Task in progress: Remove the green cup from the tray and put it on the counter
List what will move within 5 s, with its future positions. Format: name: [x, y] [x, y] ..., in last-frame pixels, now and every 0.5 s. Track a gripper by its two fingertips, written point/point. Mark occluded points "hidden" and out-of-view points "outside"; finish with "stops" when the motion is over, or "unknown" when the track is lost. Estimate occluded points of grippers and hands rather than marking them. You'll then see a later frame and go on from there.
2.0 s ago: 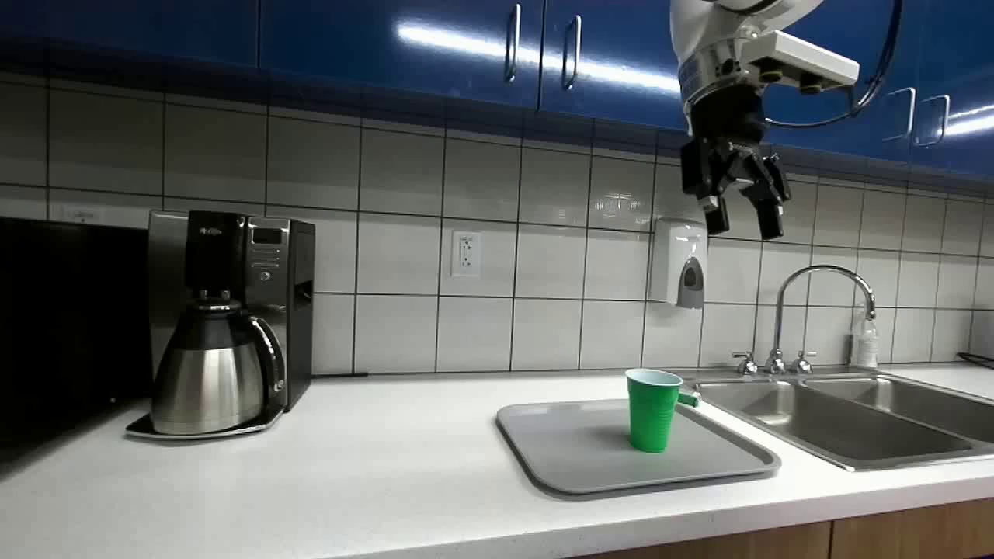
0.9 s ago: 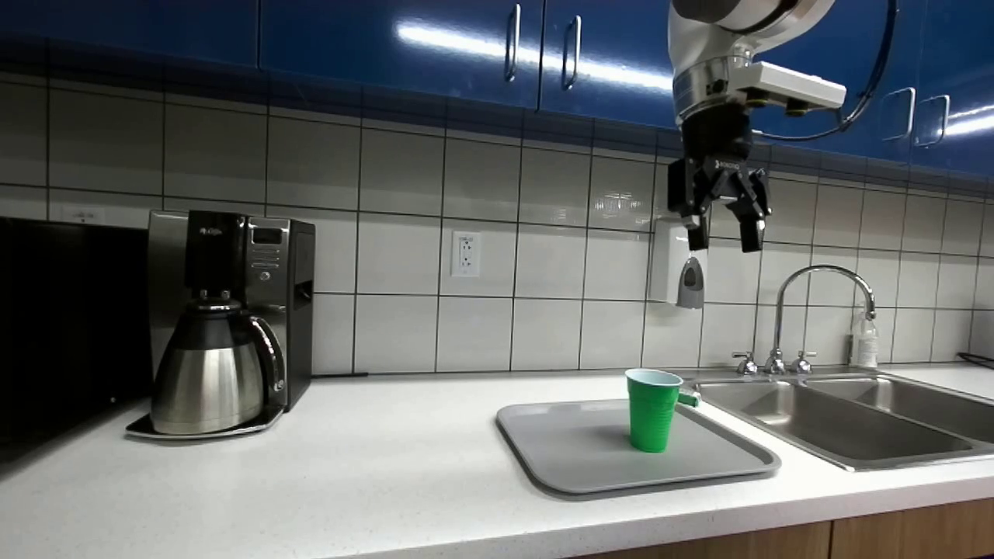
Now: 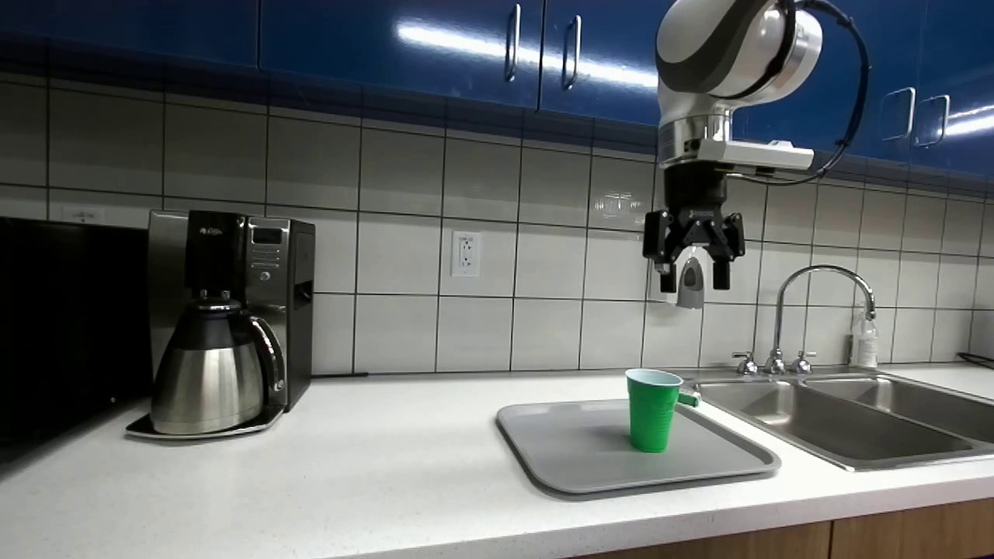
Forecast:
green plastic cup: [652, 410] [652, 410] [652, 410] [652, 410] [652, 410] [652, 410] [653, 409] [652, 403] [645, 387] [640, 370] [634, 358]
gripper: [718, 289]/[672, 293] [703, 312]/[658, 317] [681, 338]/[636, 343] [662, 354]/[618, 359] [656, 371]/[614, 378] [653, 383]/[611, 390] [643, 390]/[620, 395] [632, 391]/[630, 392] [628, 378]/[626, 379] [620, 353]/[618, 354] [615, 344]/[613, 344]

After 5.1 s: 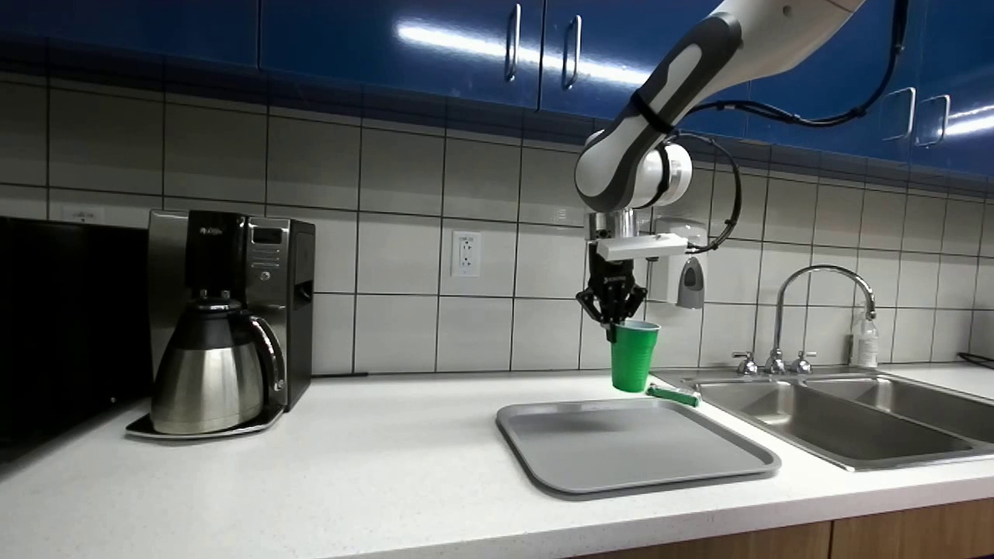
green plastic cup: [632, 356] [626, 357] [615, 363] [603, 361] [591, 360] [586, 367] stops
gripper: [614, 341]/[612, 342] [608, 345]/[606, 345] [598, 352]/[596, 352] [585, 352]/[584, 352] [575, 349]/[573, 349] [571, 359]/[570, 359] [569, 361]/[568, 361] [573, 359]/[562, 362] [583, 350]/[552, 356] [582, 337]/[548, 343] [585, 326]/[550, 333]

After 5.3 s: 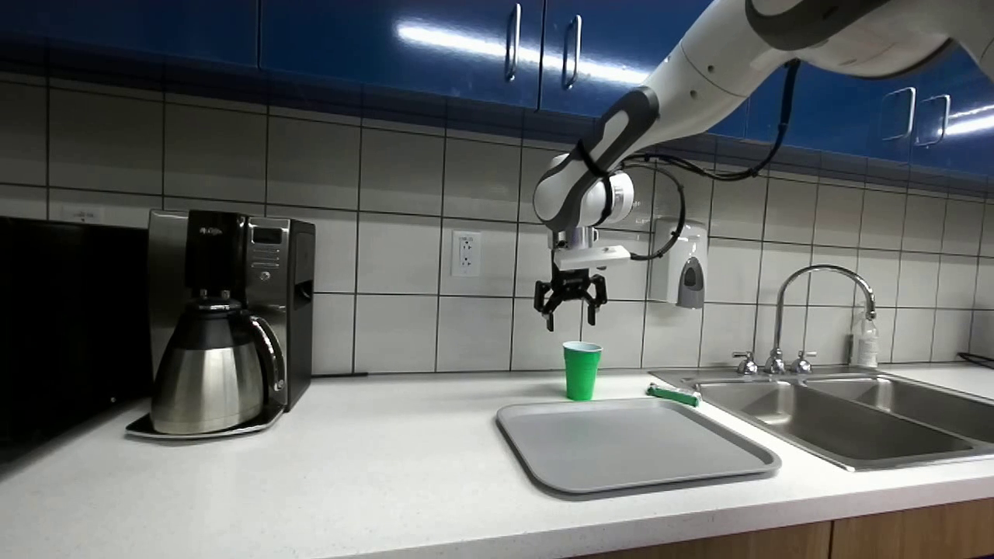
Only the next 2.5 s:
gripper: [590, 324]/[553, 331] [601, 324]/[561, 331] [615, 323]/[572, 329] [630, 317]/[582, 323] [652, 308]/[600, 315] unknown

